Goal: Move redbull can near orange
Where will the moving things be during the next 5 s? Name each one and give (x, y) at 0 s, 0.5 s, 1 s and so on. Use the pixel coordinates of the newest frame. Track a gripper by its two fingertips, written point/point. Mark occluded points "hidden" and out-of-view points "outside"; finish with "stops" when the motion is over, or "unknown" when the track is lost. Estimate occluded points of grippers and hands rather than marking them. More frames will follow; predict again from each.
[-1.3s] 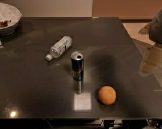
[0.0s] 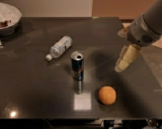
blue and silver Red Bull can: (78, 66) (78, 66) (78, 66) (78, 66) (78, 66) (78, 65) (80, 63) (85, 64) (90, 66) (92, 71) (93, 75)
robot gripper: (118, 70)/(118, 34) (100, 71)/(99, 37) (90, 73)/(88, 39) (84, 75)/(81, 43) (80, 75)/(76, 47) (76, 68)/(74, 53) (77, 64)/(76, 51) (83, 65)/(81, 51) (87, 67)/(86, 52) (90, 71)/(88, 57) (90, 75)/(89, 61)

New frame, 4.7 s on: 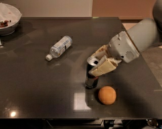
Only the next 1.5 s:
blue and silver Red Bull can: (92, 72) (93, 76) (92, 78) (92, 78)
robot gripper: (90, 73)/(89, 59) (90, 77)/(89, 62) (90, 79)/(89, 65) (90, 80)/(89, 65)

